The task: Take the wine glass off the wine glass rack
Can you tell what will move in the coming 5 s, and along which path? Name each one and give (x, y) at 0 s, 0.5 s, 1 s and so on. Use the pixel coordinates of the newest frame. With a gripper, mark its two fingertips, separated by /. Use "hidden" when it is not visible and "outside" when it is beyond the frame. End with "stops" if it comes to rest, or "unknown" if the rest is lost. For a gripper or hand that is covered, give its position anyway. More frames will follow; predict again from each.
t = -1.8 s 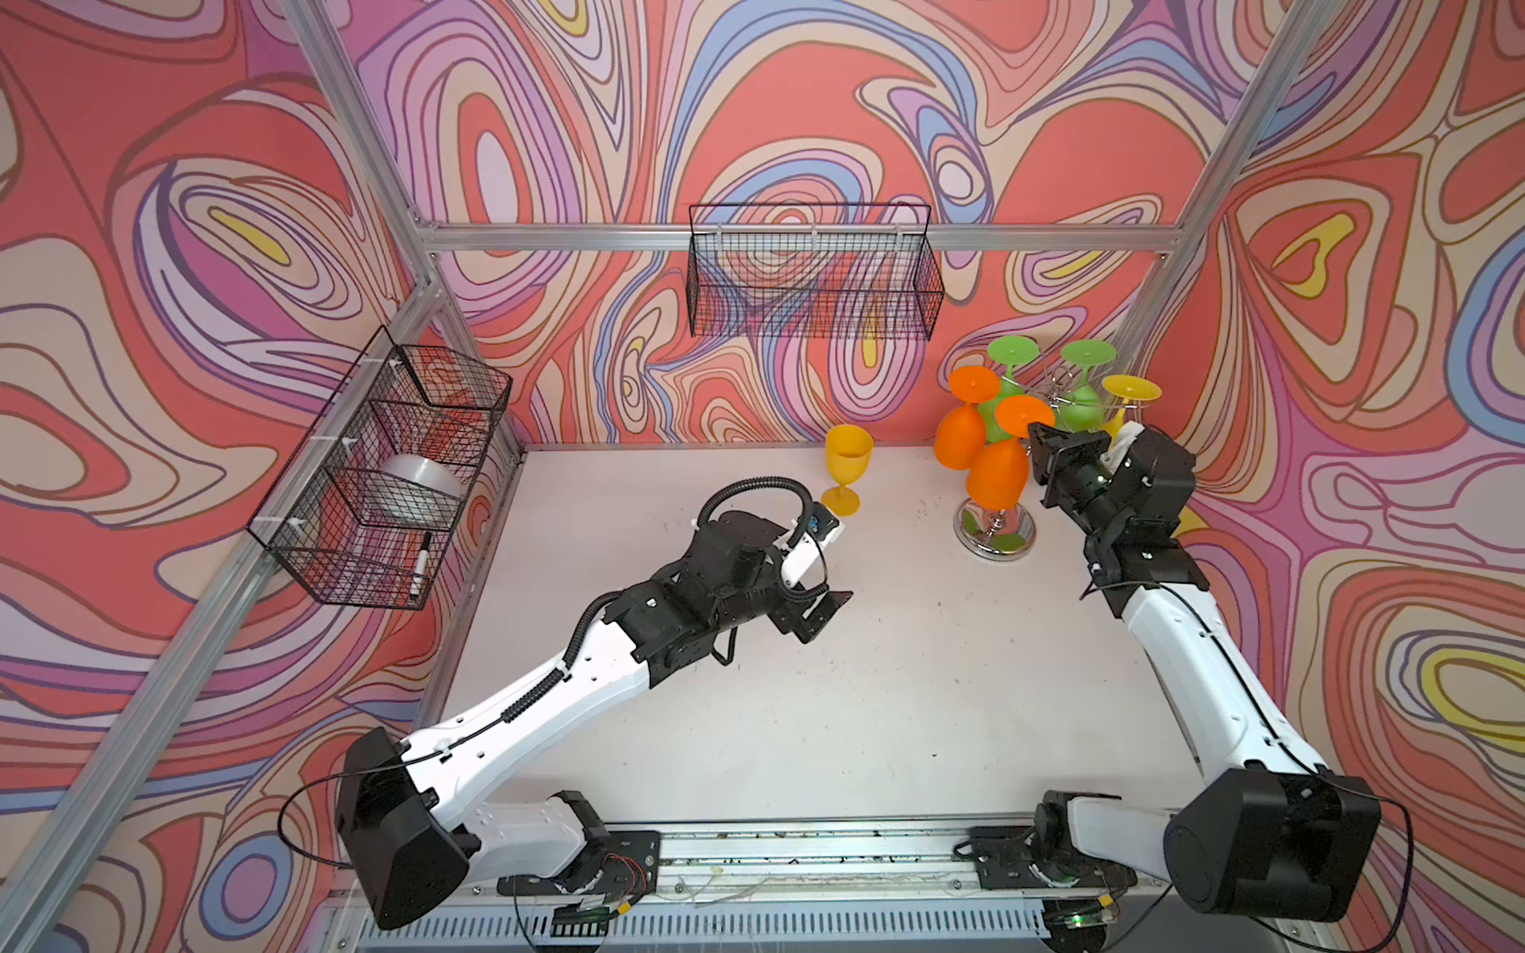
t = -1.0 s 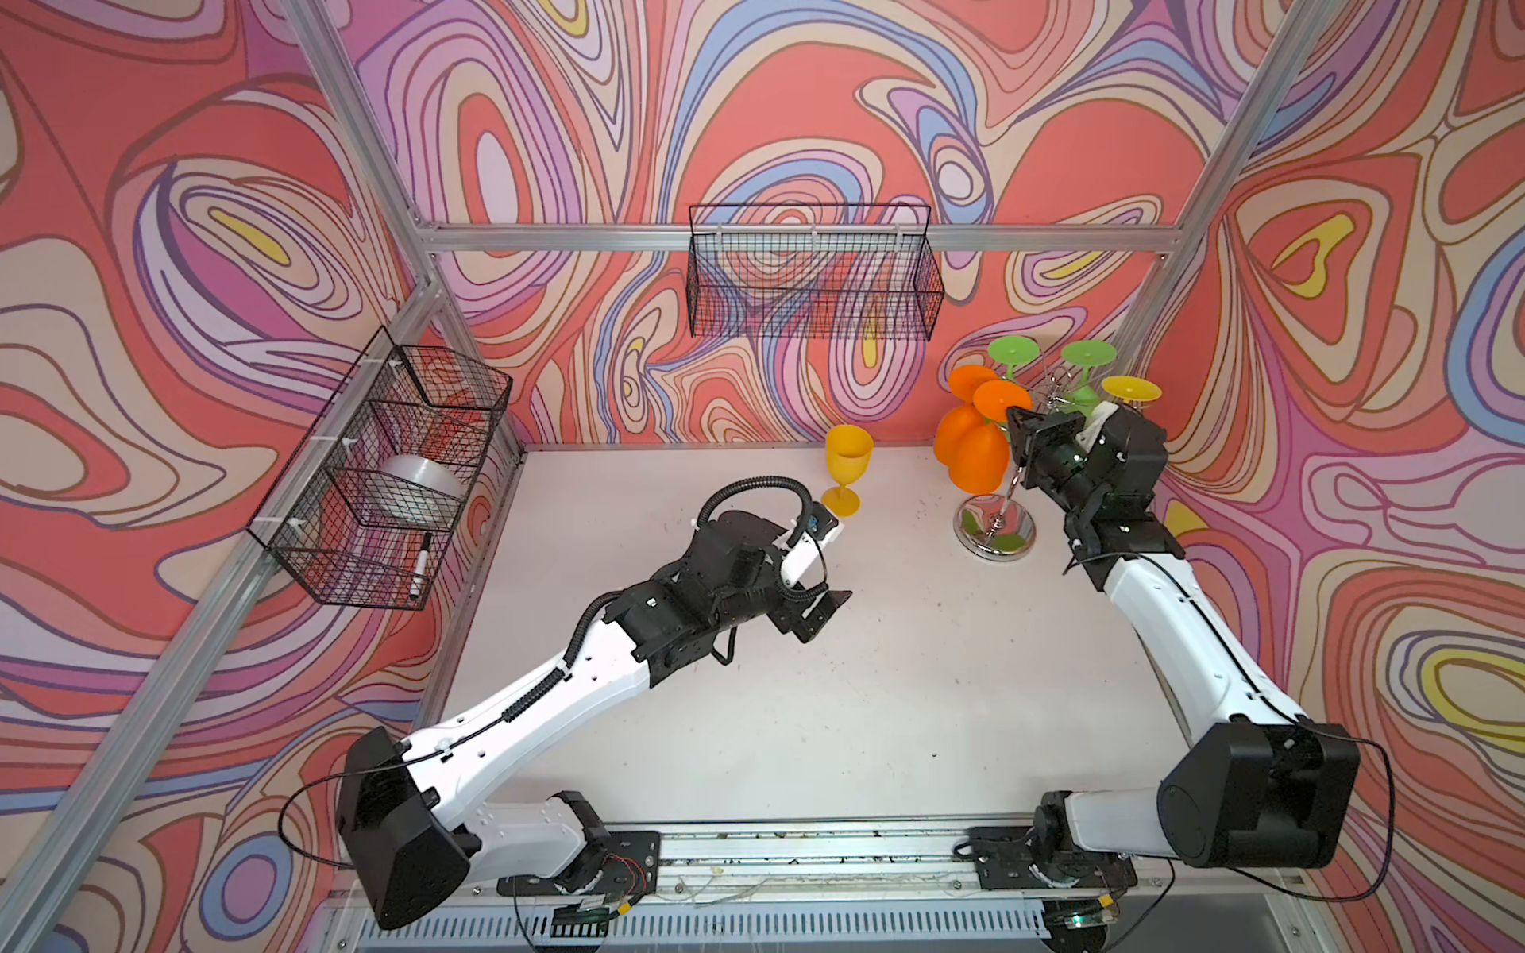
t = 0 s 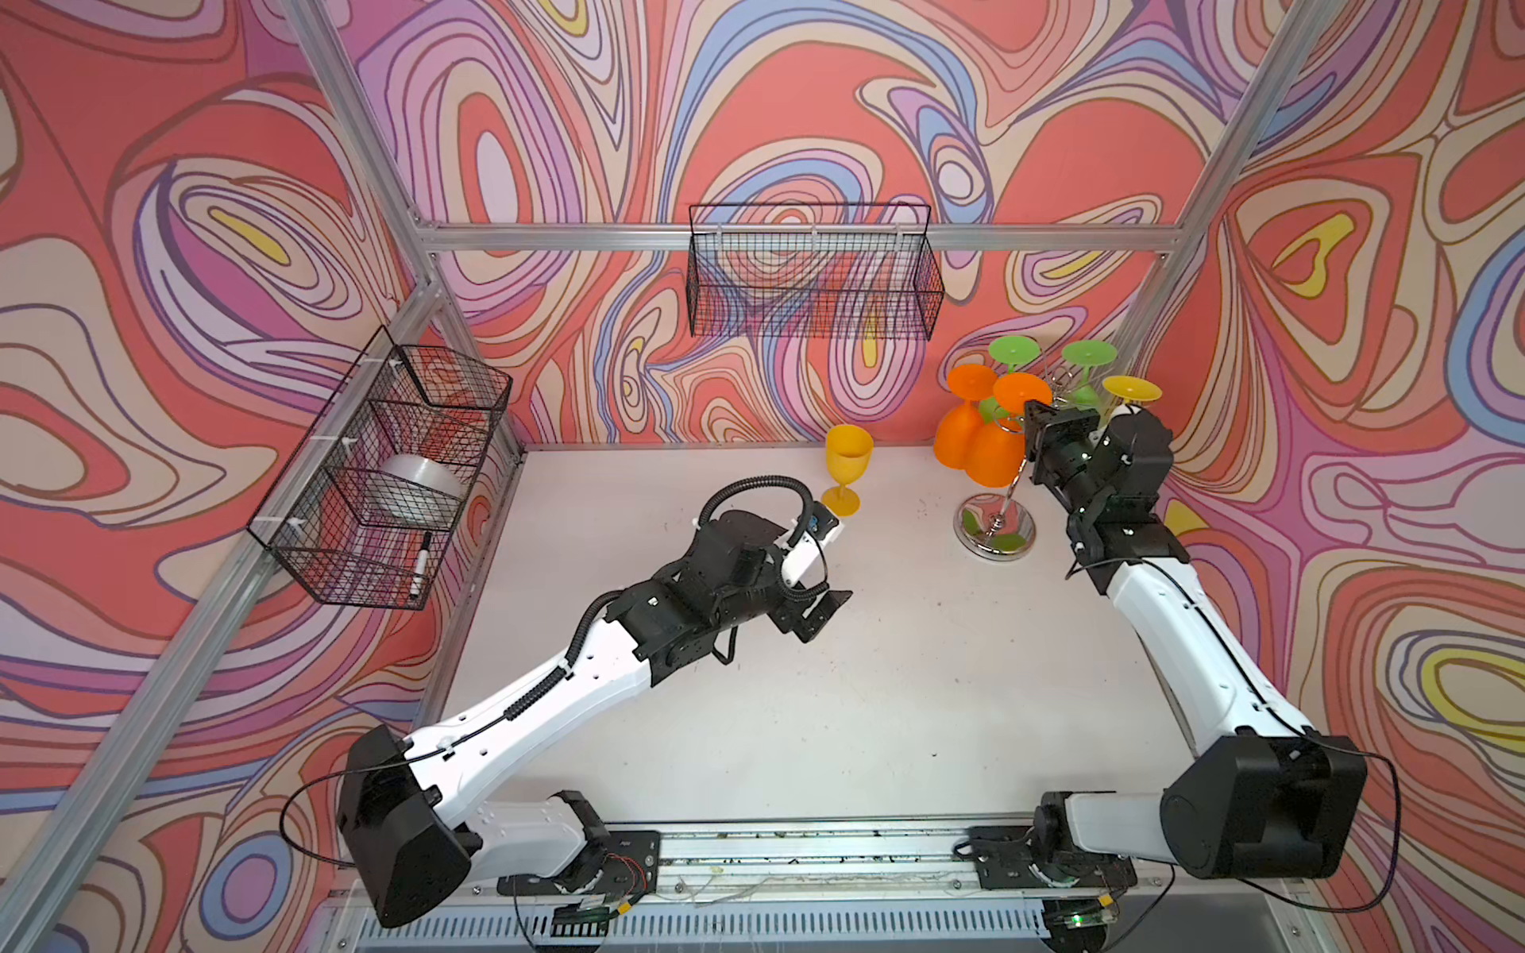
orange wine glass: (1001, 436) (1003, 445) (1007, 454) (1012, 459) (1017, 465) (1037, 467) (1047, 461) stops
orange wine glass: (960, 419) (962, 423) (963, 427) (964, 430) (965, 434) (972, 455) (976, 459) (983, 466) stops
green wine glass: (1001, 391) (997, 392) (993, 393) (991, 394) (989, 395) (970, 407) (966, 412) stops
green wine glass: (1077, 395) (1072, 393) (1067, 391) (1062, 389) (1058, 388) (1032, 384) (1025, 384) (1018, 386) stops
yellow wine glass: (1110, 441) (1110, 437) (1110, 433) (1109, 431) (1108, 429) (1091, 412) (1085, 406) (1078, 401) stops
robot's right gripper: (1031, 402)/(1031, 402) (1033, 413)/(1033, 413) (1037, 416)/(1037, 416) (1041, 423)/(1041, 423) (1049, 423)/(1049, 423) (1071, 431)/(1071, 431) (1079, 428)/(1079, 428) (1088, 426)/(1088, 426) (1093, 422)/(1093, 422) (1103, 423)/(1103, 423) (1085, 428)/(1085, 428)

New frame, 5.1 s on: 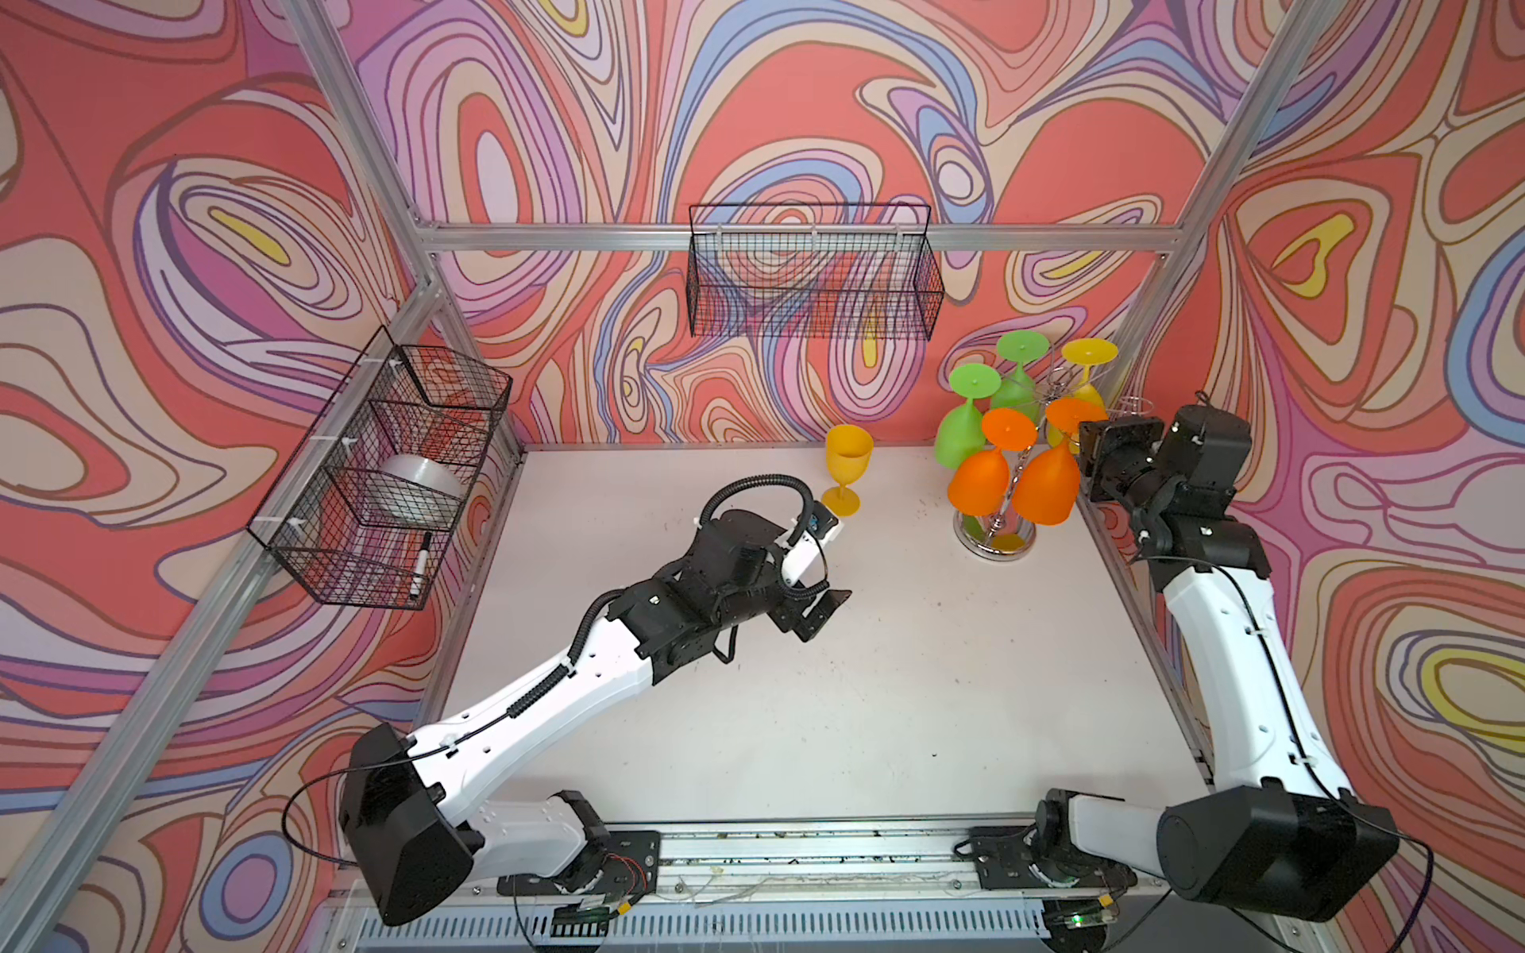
orange wine glass: (1051, 467) (1027, 460) (1027, 455) (1041, 460) (1065, 462) (1074, 493) (1048, 536) (938, 534) (858, 523) (813, 504) (813, 487)
robot's left gripper: (799, 539)/(847, 592) (800, 542)/(848, 594) (801, 542)/(848, 594) (801, 542)/(848, 594) (801, 542)/(848, 594) (795, 538)/(843, 589) (774, 527)/(824, 570) (733, 502)/(788, 531) (690, 474)/(751, 491) (675, 499)/(733, 488) (720, 546)/(757, 511)
robot's right gripper: (1083, 424)/(1083, 424) (1059, 416)/(1059, 416) (1057, 411)/(1057, 411) (1071, 416)/(1071, 416) (1099, 423)/(1099, 423) (1115, 446)/(1115, 446) (1067, 499)/(1067, 499) (876, 537)/(876, 537) (771, 572)/(771, 572) (778, 572)/(778, 572) (776, 560)/(776, 560)

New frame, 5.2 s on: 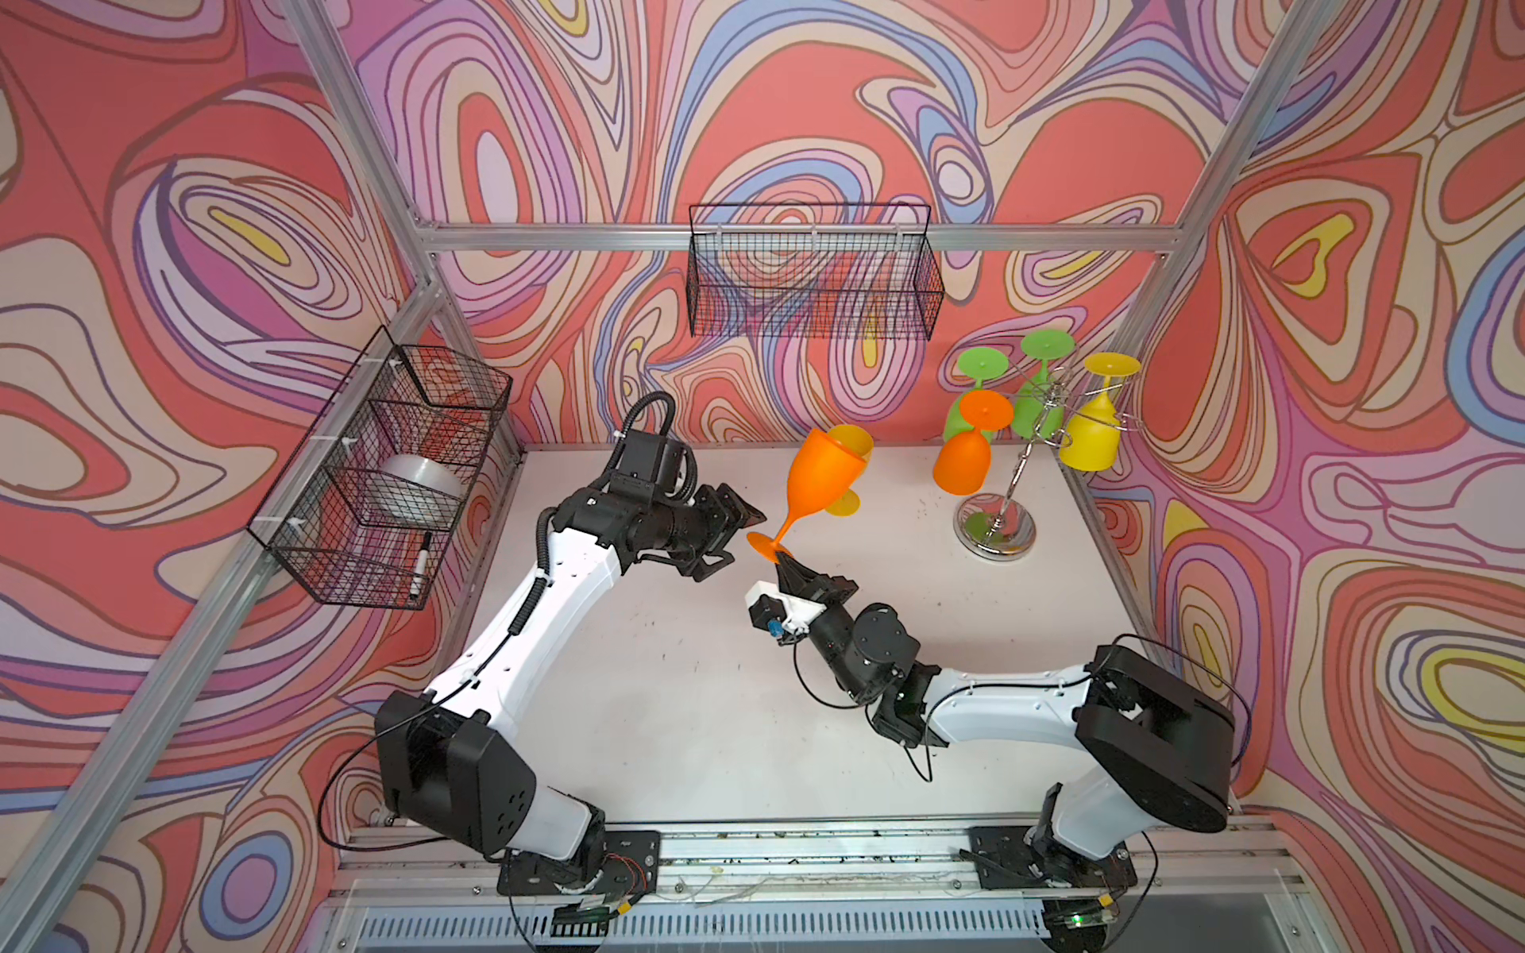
orange wine glass: (813, 484) (813, 482) (815, 484) (810, 484) (796, 486) (776, 508) (765, 521) (761, 521) stops
robot's left gripper: (733, 556)/(763, 518) (754, 536)/(763, 514) (757, 532)/(758, 530) (754, 523)/(754, 521) (742, 521)/(743, 519) (719, 545)/(720, 544) (706, 543)/(707, 542) (700, 537)/(701, 536) stops
robot's right gripper: (777, 556)/(777, 556) (774, 557)/(774, 557) (774, 554)/(774, 554) (760, 564)/(779, 543) (761, 553)/(789, 524) (755, 523)/(782, 496) (782, 498)/(800, 486) (770, 518)/(782, 511) (774, 506)/(786, 501) (770, 507)/(781, 502) (764, 510)/(766, 508)

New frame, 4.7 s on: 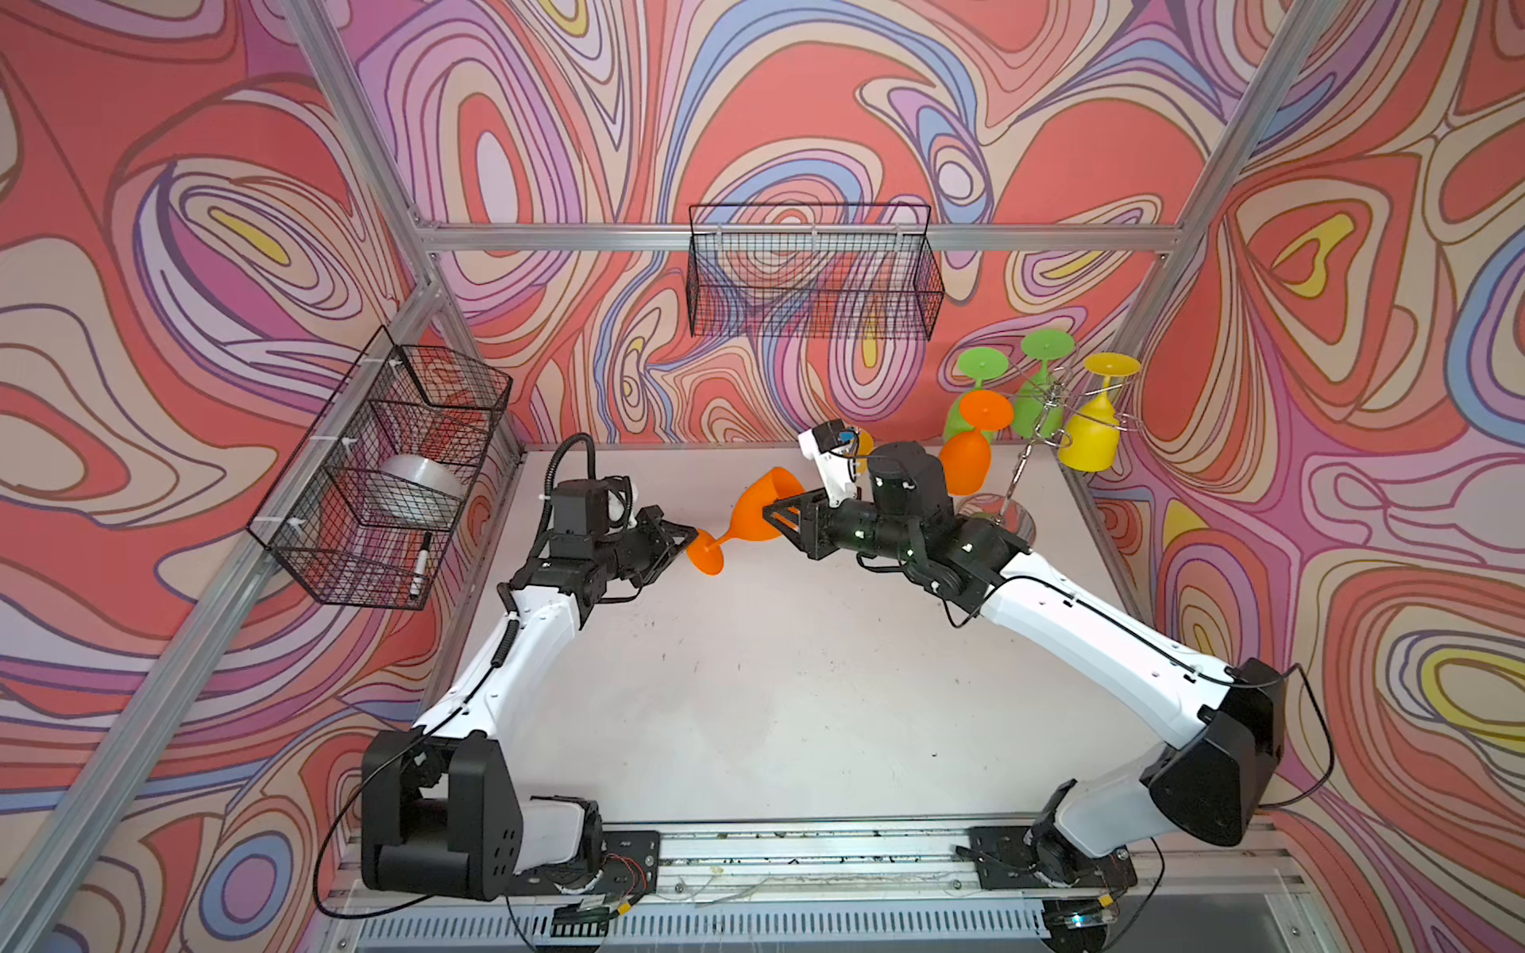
orange wine glass: (755, 515) (755, 512) (753, 512) (753, 512) (753, 512) (758, 504) (767, 496) (775, 486) (784, 477) stops
robot's left gripper: (693, 535)/(694, 534) (694, 533)/(695, 532) (691, 535)/(692, 533) (692, 535)/(692, 534) (693, 534)/(694, 533) (693, 533)/(694, 532) (665, 552)/(695, 524) (650, 569)/(691, 542) stops
robot's right gripper: (765, 511)/(775, 507) (764, 510)/(764, 510) (769, 503)/(769, 503) (766, 501)/(785, 492) (754, 506)/(766, 501) (758, 501)/(758, 501) (761, 486)/(761, 486) (770, 491)/(770, 491) (769, 484)/(769, 484) (779, 472)/(779, 472) (769, 458)/(783, 445)

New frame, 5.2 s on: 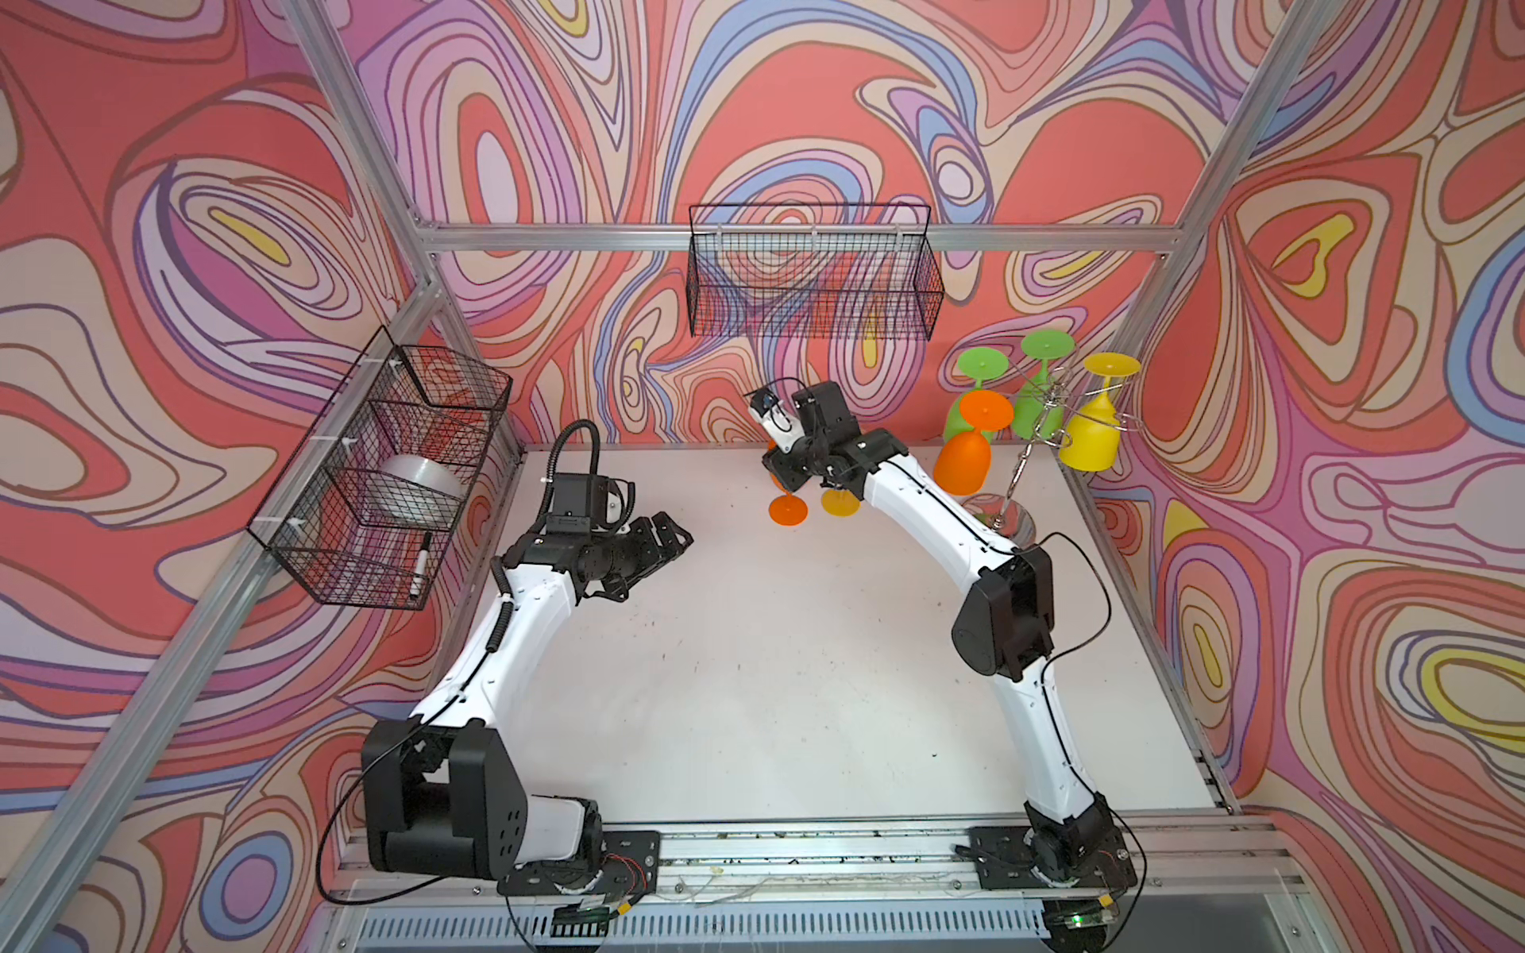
robot's left gripper: (649, 567)/(689, 539) (642, 560)/(687, 533) (637, 542)/(685, 518) (678, 521)/(730, 514) (736, 501)/(785, 521) (764, 528)/(807, 564) stops
robot's right gripper: (765, 462)/(785, 444) (744, 492)/(771, 464) (760, 489)/(797, 458) (883, 424)/(931, 418) (968, 415)/(1006, 433) (1020, 402)/(1031, 435) (1009, 405)/(1007, 435) (985, 414)/(982, 443) (987, 419)/(983, 446) (983, 413)/(979, 438) (982, 412)/(981, 417)

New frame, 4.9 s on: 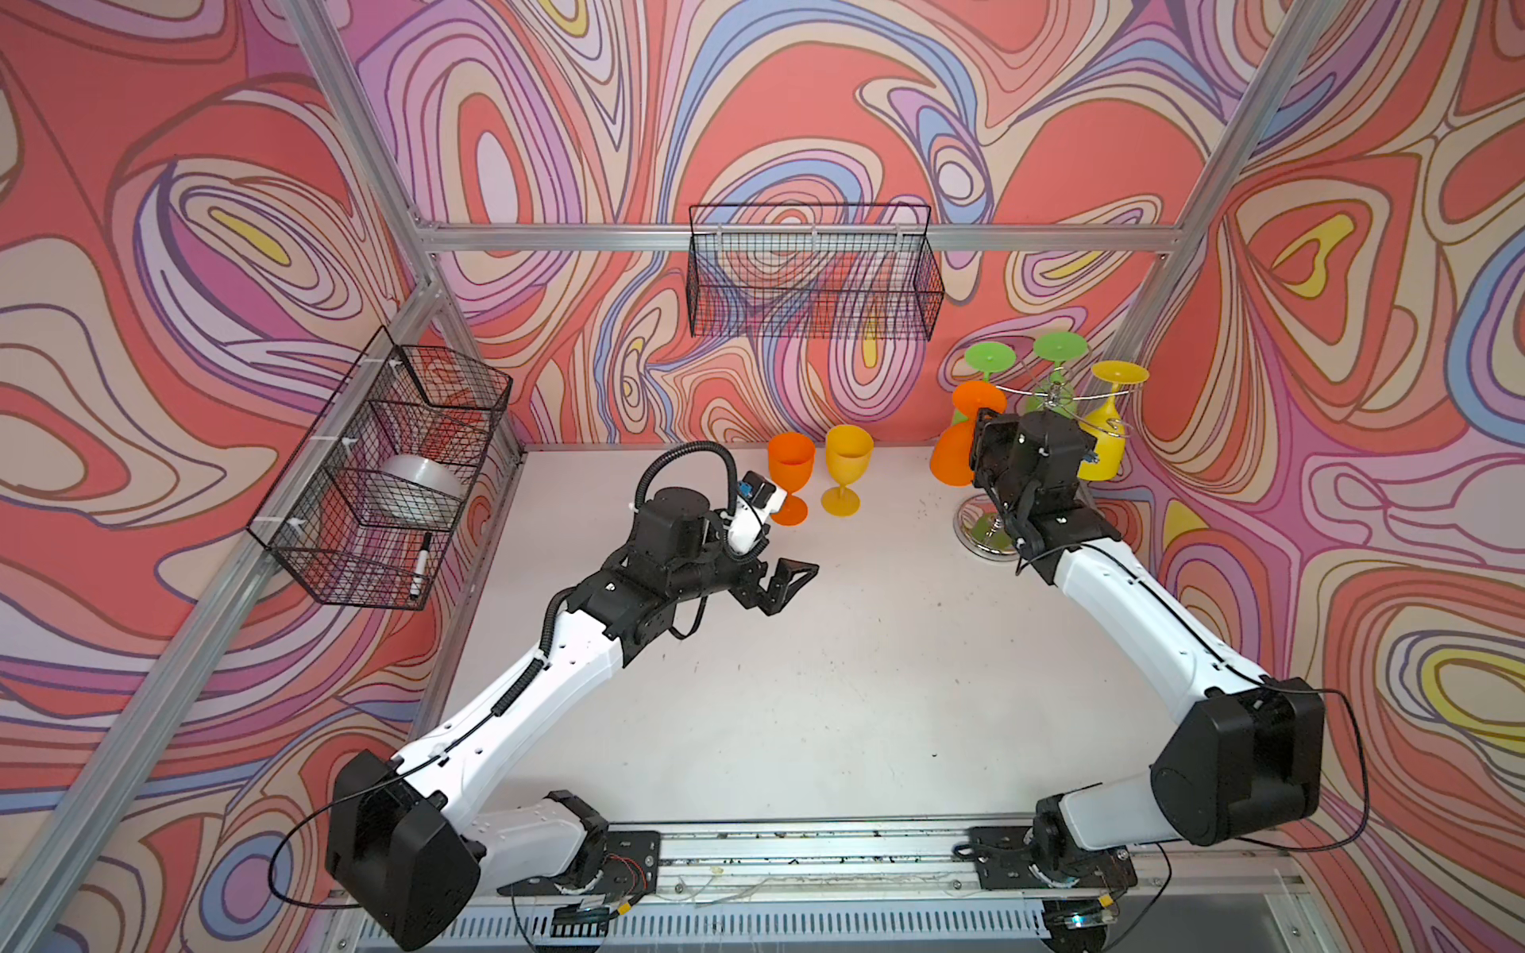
orange wine glass: (963, 436) (965, 438) (965, 438) (965, 438) (965, 438) (965, 438) (965, 443) (975, 455) stops
yellow wine glass: (1103, 426) (1103, 426) (1103, 424) (1098, 424) (1097, 424) (1096, 424) (1096, 419) (1089, 410) stops
robot's right gripper: (982, 410)/(980, 420) (996, 415)/(996, 415) (1032, 416)/(1032, 428) (1031, 397)/(1039, 414) (999, 387)/(1014, 401) (994, 393)/(1006, 407) (1001, 406)/(1012, 422) (1032, 409)/(1045, 426) (1054, 393)/(1072, 408) (993, 415)/(1010, 430) (1020, 429)/(1036, 445)

